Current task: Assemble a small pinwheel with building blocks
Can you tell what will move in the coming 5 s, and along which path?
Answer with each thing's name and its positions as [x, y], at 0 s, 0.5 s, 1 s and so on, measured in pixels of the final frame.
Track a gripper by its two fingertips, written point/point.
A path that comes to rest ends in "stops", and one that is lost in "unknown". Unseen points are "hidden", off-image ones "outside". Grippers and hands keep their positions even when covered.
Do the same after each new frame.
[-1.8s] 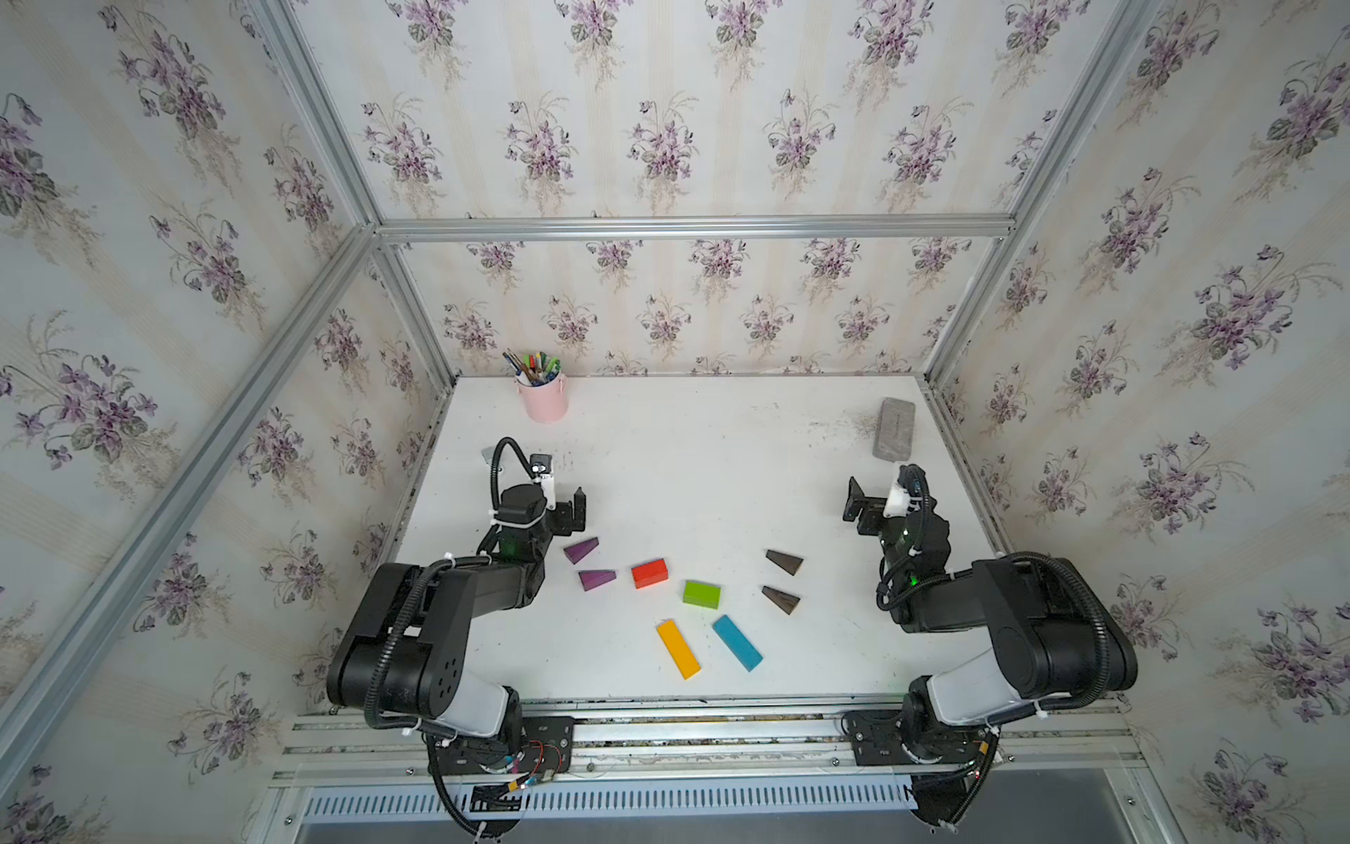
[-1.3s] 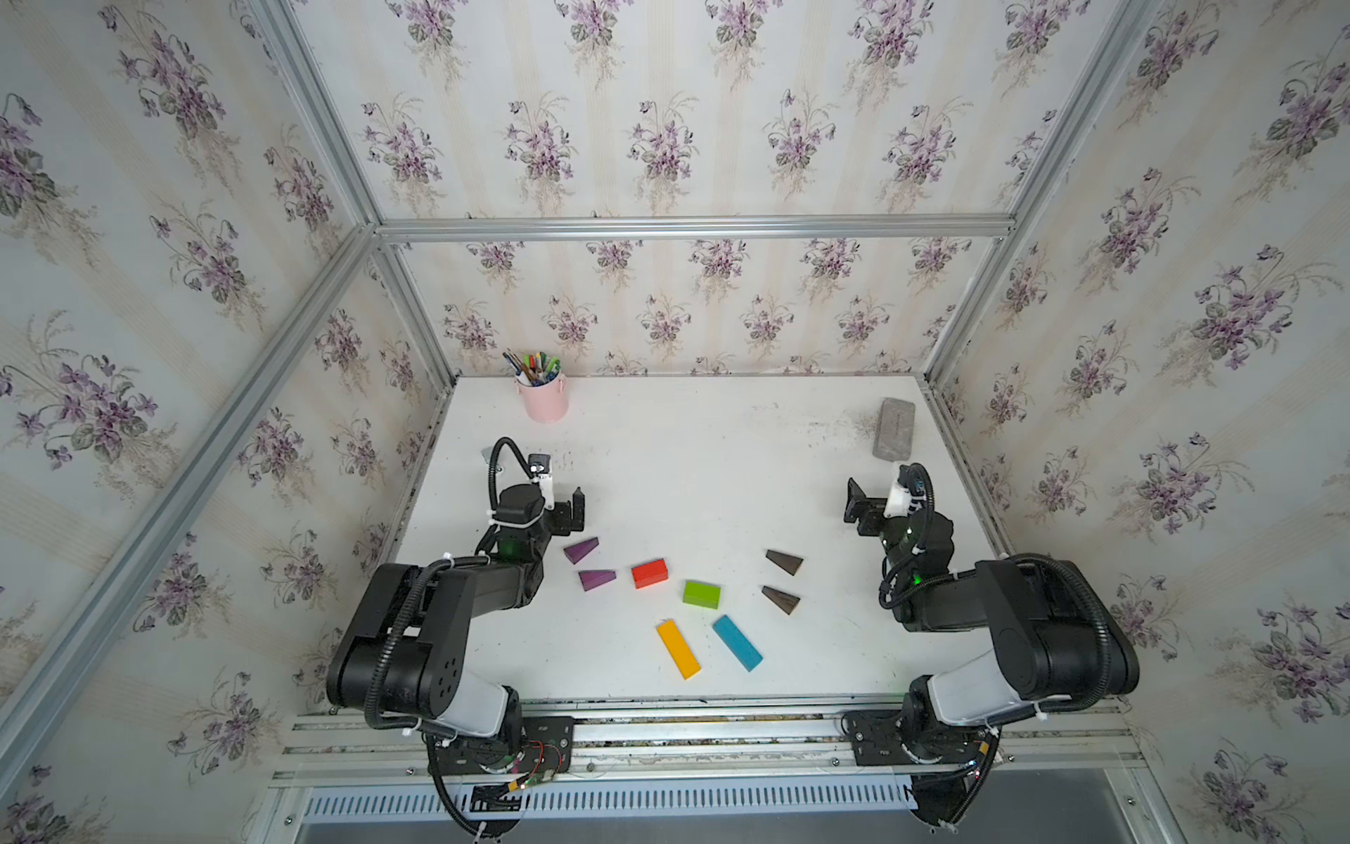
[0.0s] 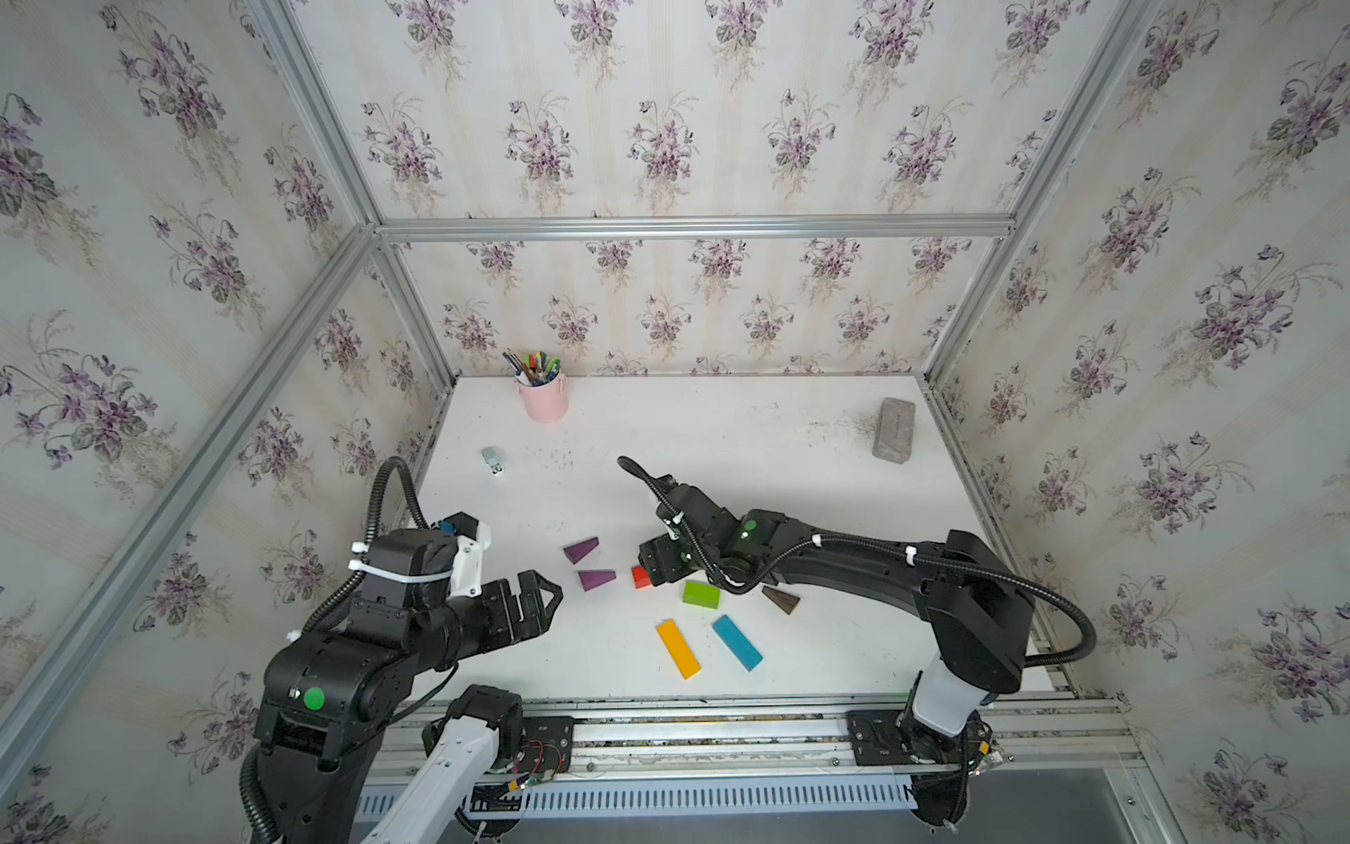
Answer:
red rectangular block: [650, 572] hidden hidden hidden hidden hidden hidden hidden hidden hidden [694, 515]
left gripper: [563, 593]/[529, 589] [572, 595]/[538, 591] [569, 595]/[536, 592] [567, 595]/[533, 592] [565, 595]/[531, 593] [578, 577]/[547, 575] [610, 539]/[581, 538] [628, 518]/[598, 518] stops
right gripper: [639, 553]/[667, 546] [627, 561]/[658, 557] [627, 565]/[658, 560] [627, 569]/[658, 563] [627, 572]/[658, 565] [649, 536]/[677, 531] [669, 495]/[696, 492] [673, 485]/[700, 483] [676, 494]/[704, 492] stops

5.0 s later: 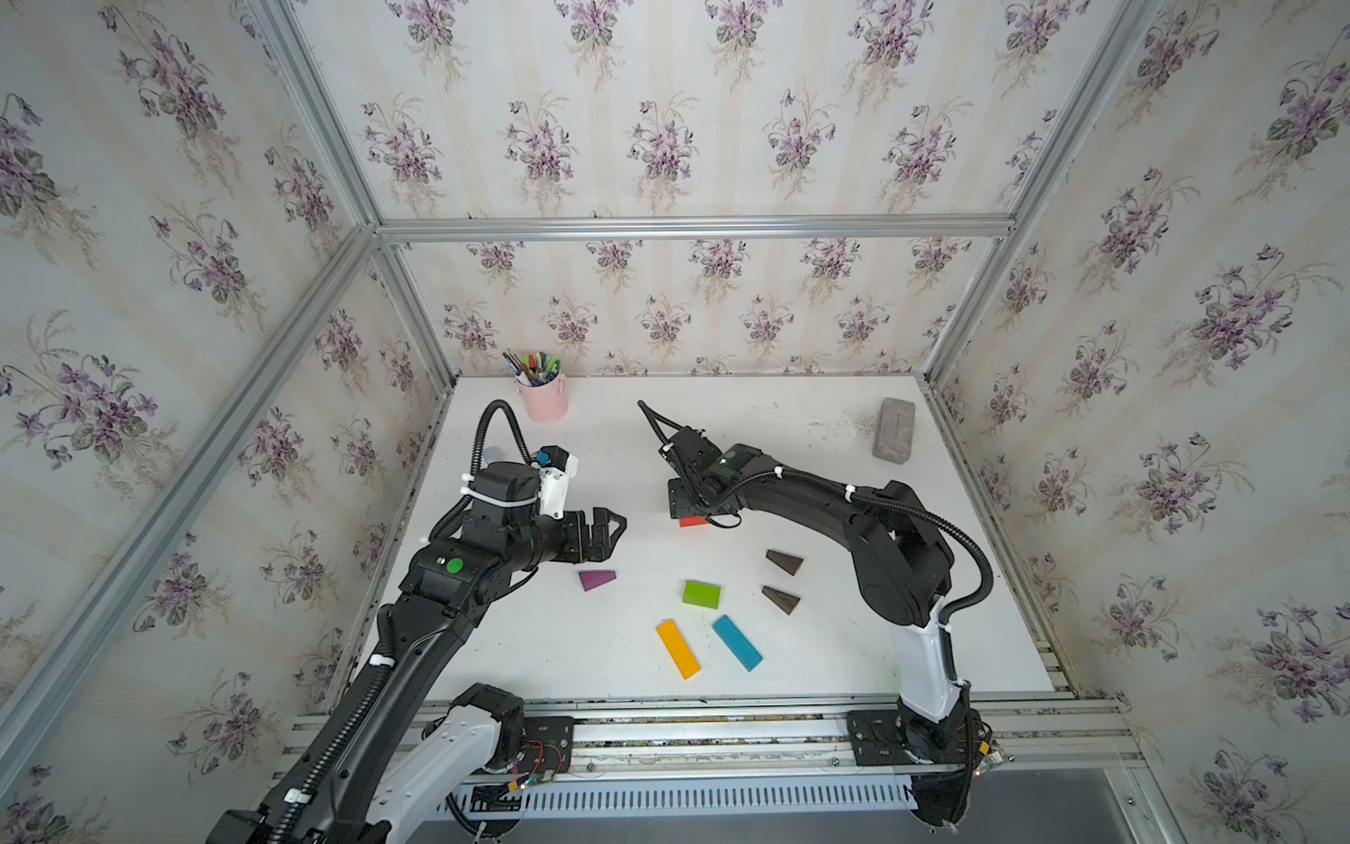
left gripper: [627, 521]/[597, 521] [639, 538]/[607, 536] [626, 565]/[593, 561] [608, 573]/[578, 570] [598, 570]/[568, 568] [600, 567]/[570, 565] [602, 565]/[573, 562] [609, 558]/[580, 554] [618, 548]/[591, 541] stops
right gripper: [671, 500]/[705, 498] [700, 565]/[730, 565] [686, 583]/[719, 583] [676, 587]/[713, 587] [676, 590]/[713, 590] [681, 594]/[714, 594] [687, 588]/[716, 588] [687, 564]/[716, 563] [683, 536]/[713, 534] stops

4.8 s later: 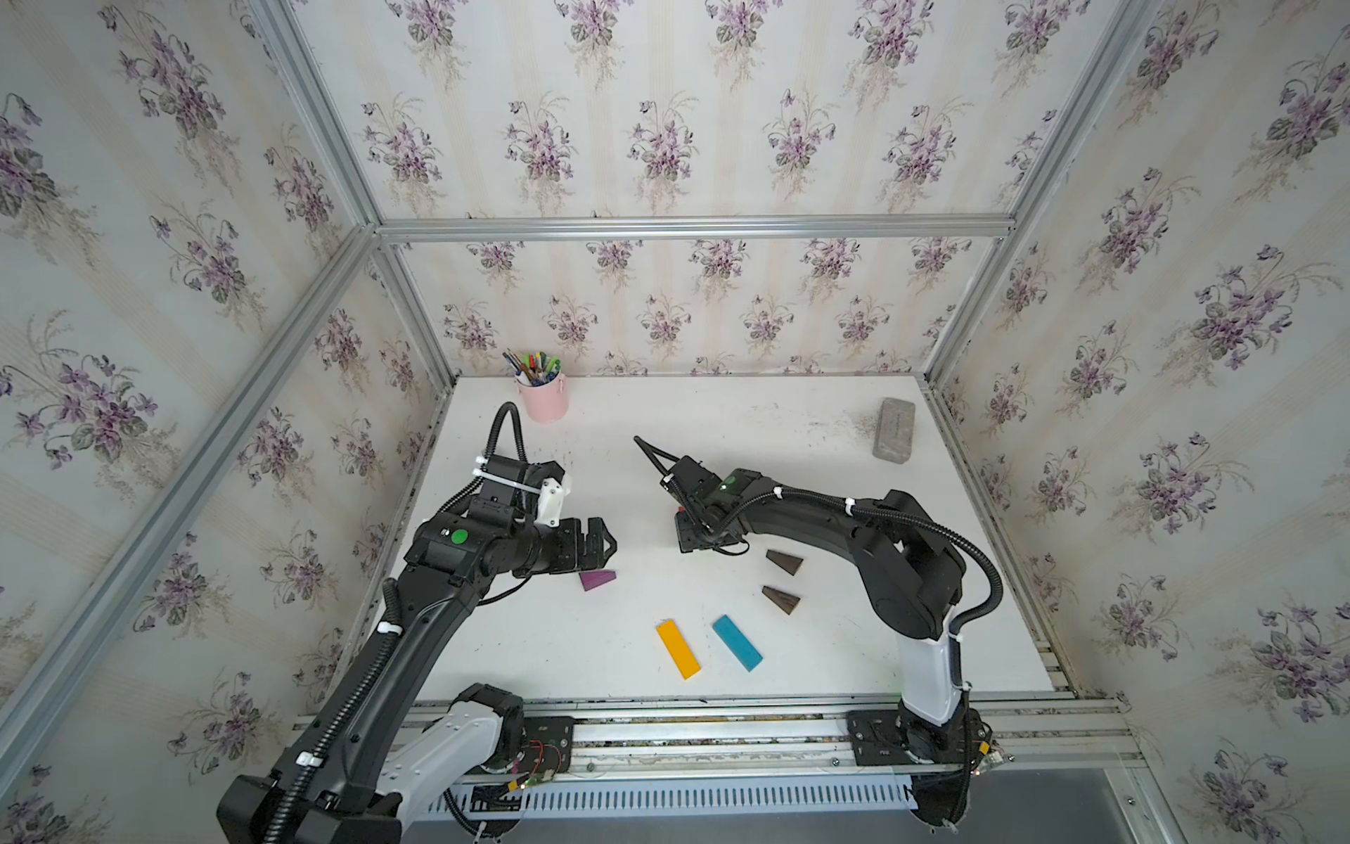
left gripper: [618, 544]/[591, 538] [618, 543]/[591, 537] [619, 542]/[591, 536] [620, 542]/[592, 536] [622, 542]/[593, 536] [622, 541]/[593, 535] [619, 531]/[590, 528] [598, 496]/[569, 502] [600, 533]/[576, 526] [605, 546]/[581, 535] [598, 546]/[571, 538]
right gripper: [681, 534]/[711, 532] [680, 531]/[709, 529] [679, 529]/[709, 526] [679, 527]/[709, 524] [679, 525]/[709, 523] [670, 524]/[713, 520] [681, 500]/[717, 500] [713, 500]/[745, 498] [715, 525]/[750, 523] [719, 544]/[759, 547] [723, 546]/[763, 549]

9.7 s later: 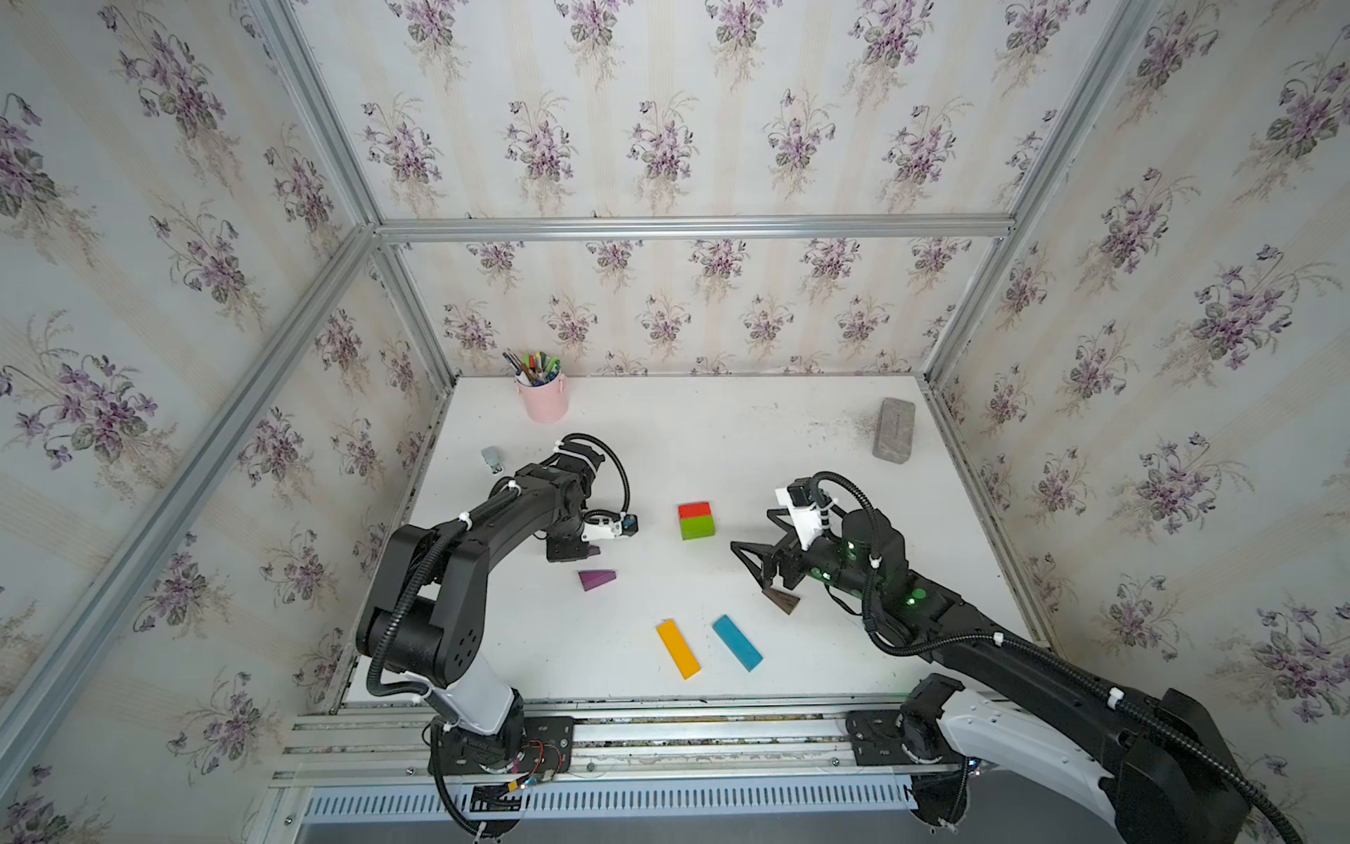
left gripper: [597, 549]/[559, 549] [595, 549]/[558, 549] [594, 550]/[557, 550] [593, 548]/[558, 549] [603, 527]/[569, 529] [631, 496]/[600, 492] [656, 484]/[633, 472] [659, 491]/[636, 478] [662, 497]/[639, 484] stops
right gripper: [730, 542]/[768, 544] [729, 542]/[768, 544] [728, 542]/[768, 544] [729, 542]/[768, 544] [740, 522]/[780, 516] [761, 488]/[804, 470] [774, 482]/[818, 465] stops

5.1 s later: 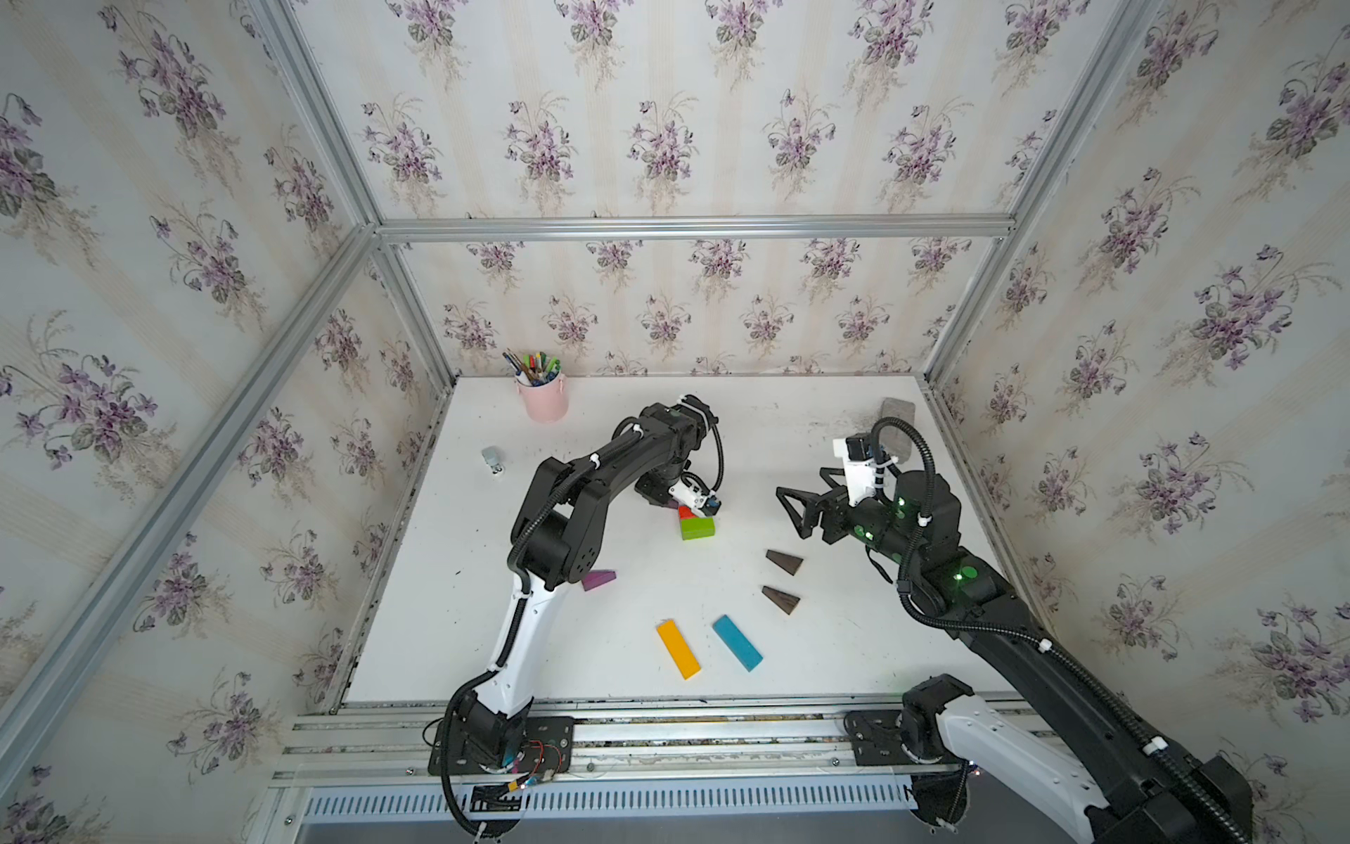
left gripper: [664, 504]/[641, 490] [663, 494]/[639, 481] [637, 511]/[608, 505] [610, 552]/[576, 552] [599, 590]/[564, 592] stops

